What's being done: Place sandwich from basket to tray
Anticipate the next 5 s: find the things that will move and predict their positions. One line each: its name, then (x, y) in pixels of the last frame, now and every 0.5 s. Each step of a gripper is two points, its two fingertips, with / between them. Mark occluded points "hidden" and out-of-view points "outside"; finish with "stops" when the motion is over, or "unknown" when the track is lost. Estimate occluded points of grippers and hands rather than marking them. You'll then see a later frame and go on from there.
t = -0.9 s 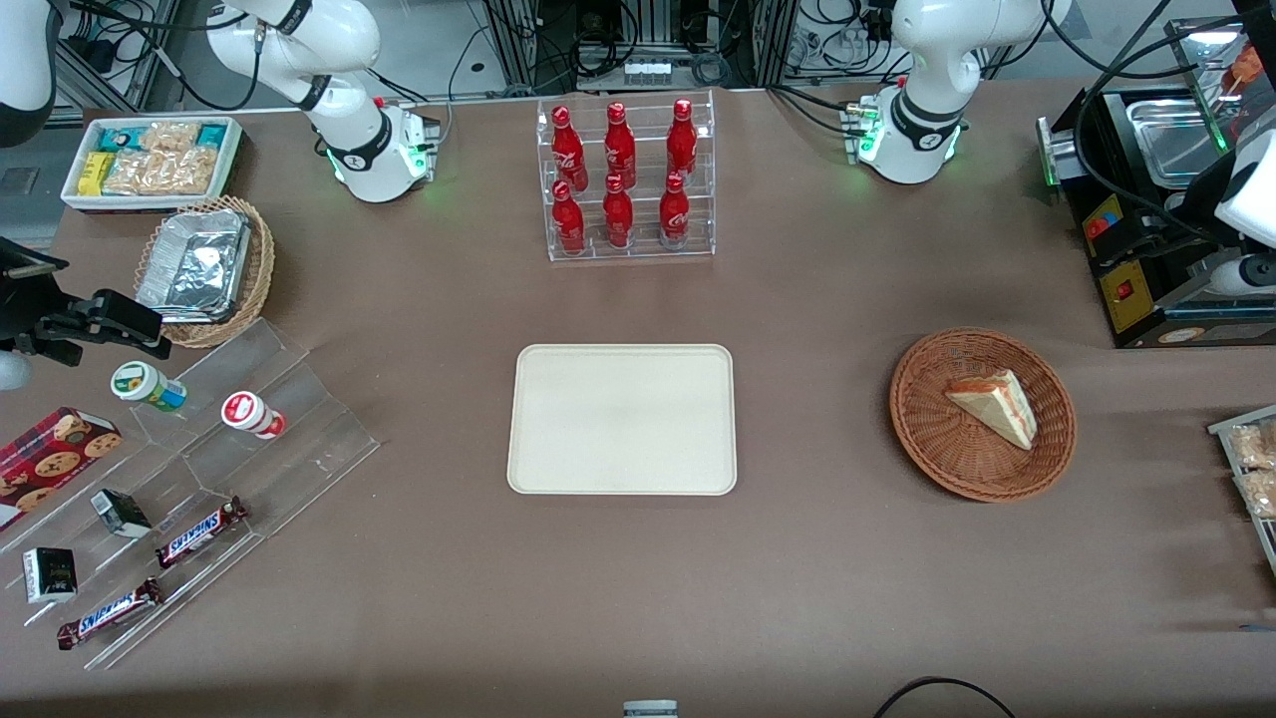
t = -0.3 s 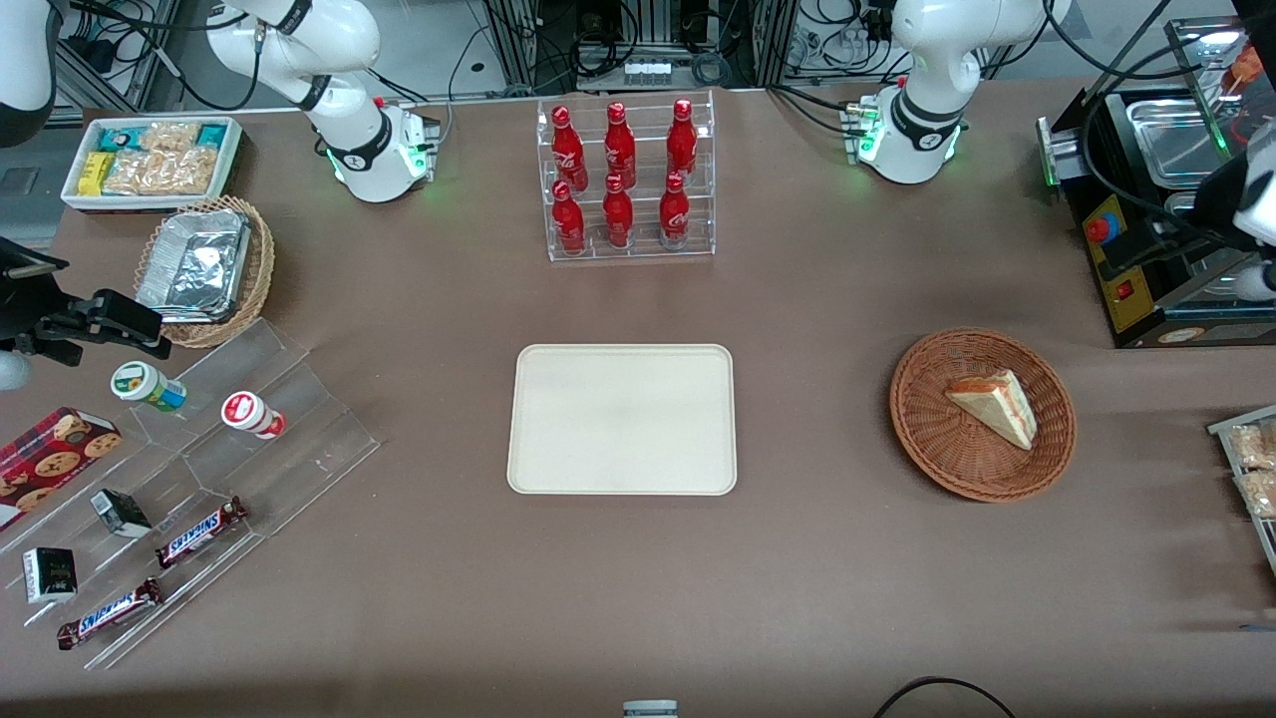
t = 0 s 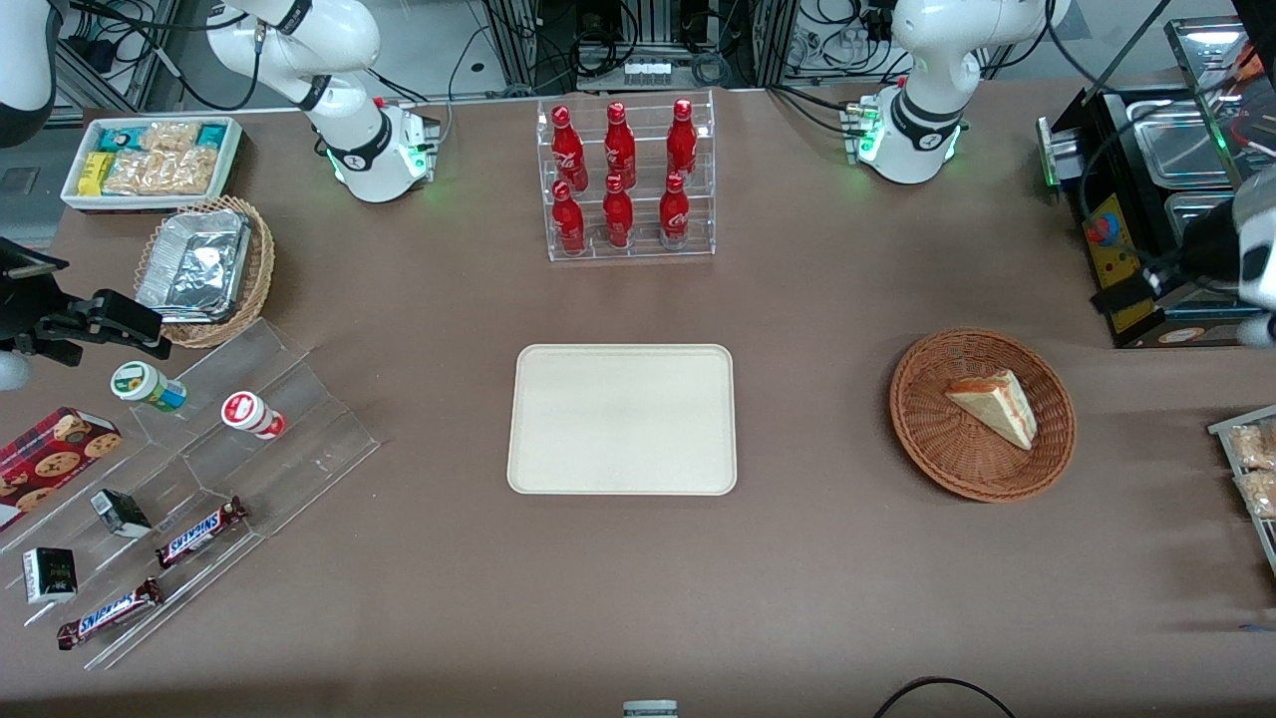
triangular sandwich: (997, 407) (997, 407) (997, 407) (997, 407) (997, 407) (995, 409) (1016, 393) (1006, 375) (903, 373) (767, 388) (695, 411)
gripper: (1100, 302)/(1163, 270) (1041, 388)/(1082, 347) (1009, 422)/(1039, 379) (1000, 430)/(1027, 387) (990, 423)/(1015, 381) (988, 413)/(1006, 384) (998, 396)/(1005, 386) (1028, 360)/(1039, 349) (889, 342)/(905, 335) (741, 358)/(755, 354) (685, 383)/(699, 381)

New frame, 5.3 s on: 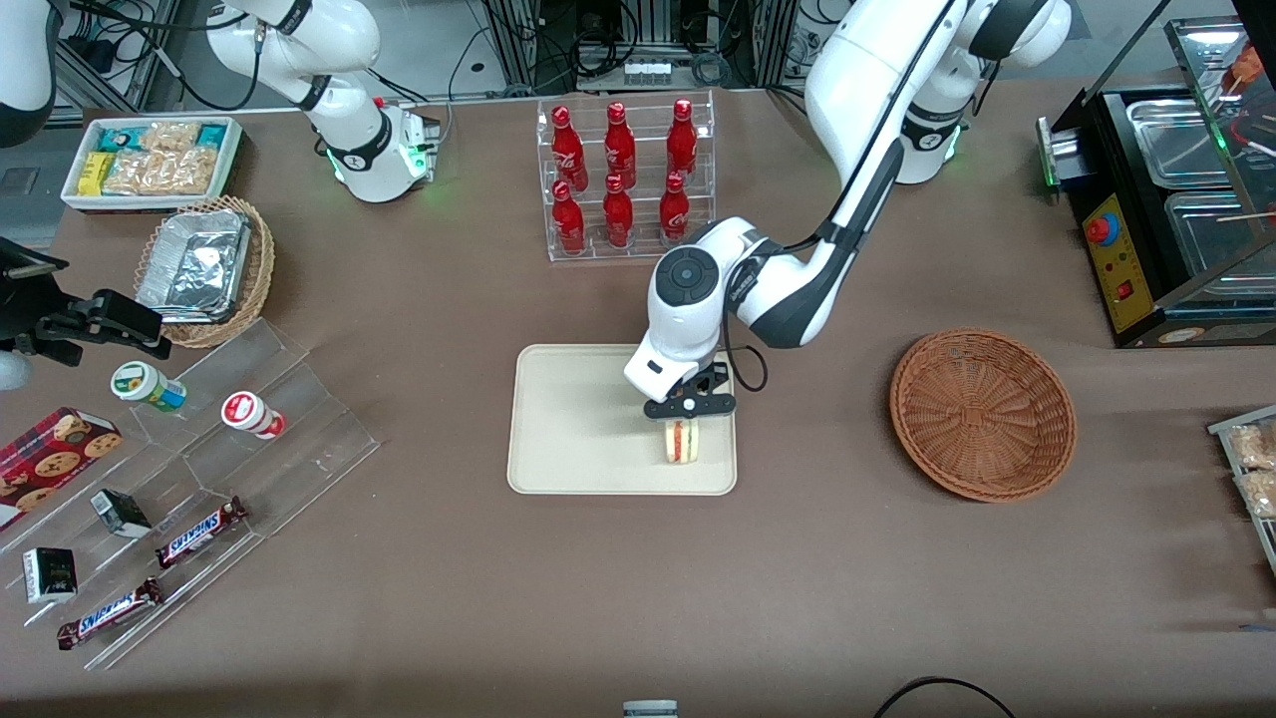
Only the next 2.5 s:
gripper: (675, 399)/(688, 397) (667, 400)/(691, 398) (659, 406)/(714, 400) (757, 405)/(825, 381) (909, 393)/(977, 357) (1013, 366)/(1084, 338)

